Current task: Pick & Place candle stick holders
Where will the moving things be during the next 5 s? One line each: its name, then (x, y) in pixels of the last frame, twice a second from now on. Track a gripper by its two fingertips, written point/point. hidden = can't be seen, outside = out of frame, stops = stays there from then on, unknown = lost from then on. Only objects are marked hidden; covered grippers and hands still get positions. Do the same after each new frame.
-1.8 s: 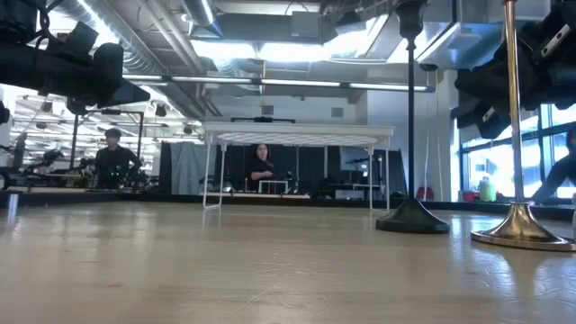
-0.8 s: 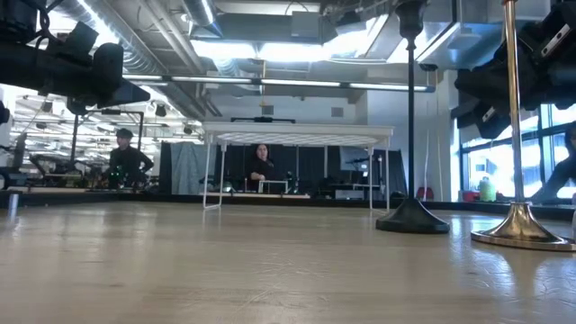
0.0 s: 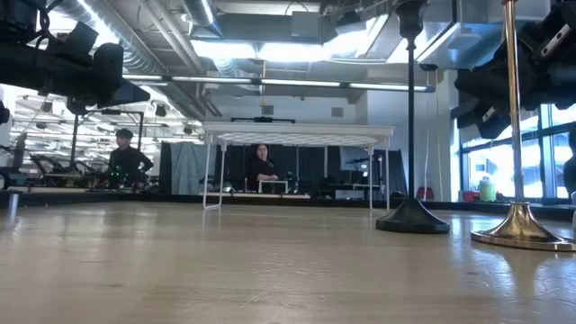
robot's left gripper: (150, 98)/(150, 98) (150, 98)/(150, 98) (150, 80)/(150, 80) (143, 2)/(143, 2) outside outside outside outside outside outside outside
robot's right gripper: (454, 84)/(454, 84) (451, 53)/(451, 53) (451, 42)/(451, 42) (465, 18)/(465, 18) outside outside outside outside outside outside outside

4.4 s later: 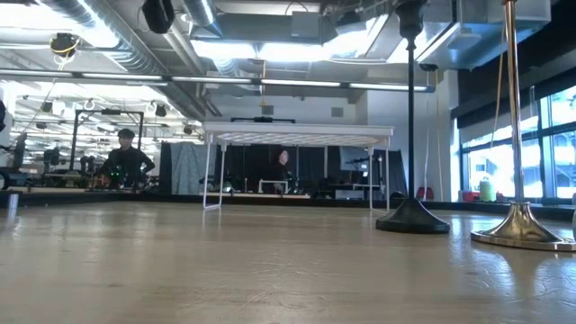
robot's left gripper: outside outside outside outside outside outside outside (315, 22)/(313, 4) (350, 75)/(357, 58) (395, 84)/(406, 65) (402, 87)/(414, 66)

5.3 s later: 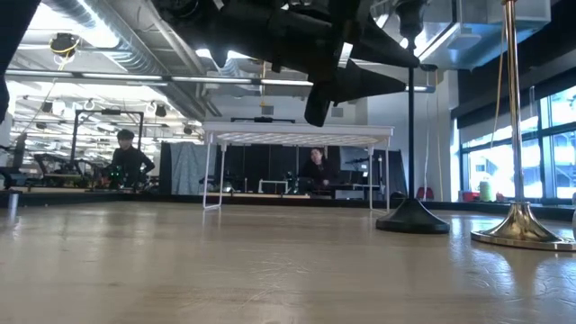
black candlestick holder: (412, 119) (412, 119) (412, 119) (412, 119) (412, 119) (412, 119) (432, 130) (377, 97) (294, 64) (253, 60) (240, 64)
robot's left gripper: (403, 86)/(415, 65) (403, 86)/(415, 65) (405, 81)/(416, 58) (408, 72)/(419, 48) (409, 80)/(421, 55) (425, 95)/(438, 71) (423, 107)/(424, 105) (388, 58)/(389, 56) (276, 44)/(277, 44) (261, 63)/(262, 62) (246, 57)/(247, 57)

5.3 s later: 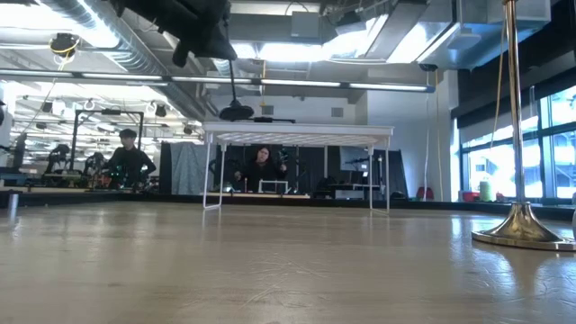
black candlestick holder: (231, 65) (236, 73) (236, 72) (237, 75) stops
robot's left gripper: (236, 58)/(236, 57) (243, 72)/(243, 72) (241, 71)/(242, 71) (245, 76)/(246, 75) (243, 78)/(244, 77) (243, 78)/(246, 76) (235, 72)/(240, 68) (223, 62)/(227, 56) (226, 33)/(225, 17) (247, 21)/(250, 2) (318, 9)/outside

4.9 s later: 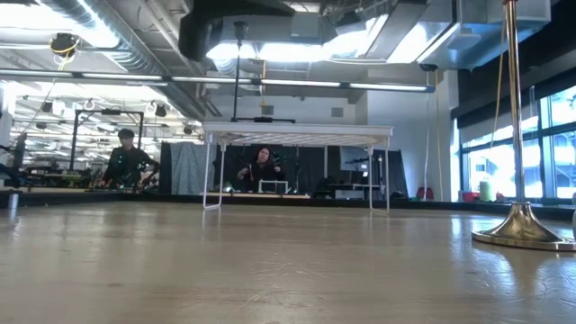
gold candlestick holder: (518, 119) (518, 119) (518, 119) (518, 119) (518, 119) (544, 108) (551, 111) (511, 113) (442, 50) (430, 8) (420, 2)
robot's left gripper: (296, 14)/outside outside (442, 44)/(462, 21) (462, 31)/(481, 5) (514, 32)/(537, 3) (507, 51)/(521, 33) (504, 53)/(506, 51) (471, 54)/(473, 52) outside outside outside

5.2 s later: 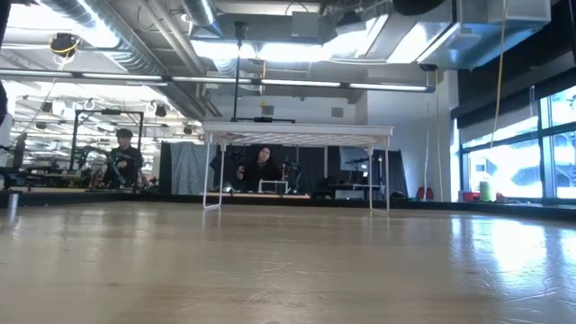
gold candlestick holder: (416, 1) (359, 1) (335, 8) (321, 18) (327, 13) (330, 10) (328, 12) (309, 23) (287, 31) (279, 38) (280, 48)
robot's right gripper: outside outside outside outside outside outside outside (307, 1)/(307, 2) (277, 17)/(277, 17) (273, 36)/(274, 37) (274, 45)/(275, 46)

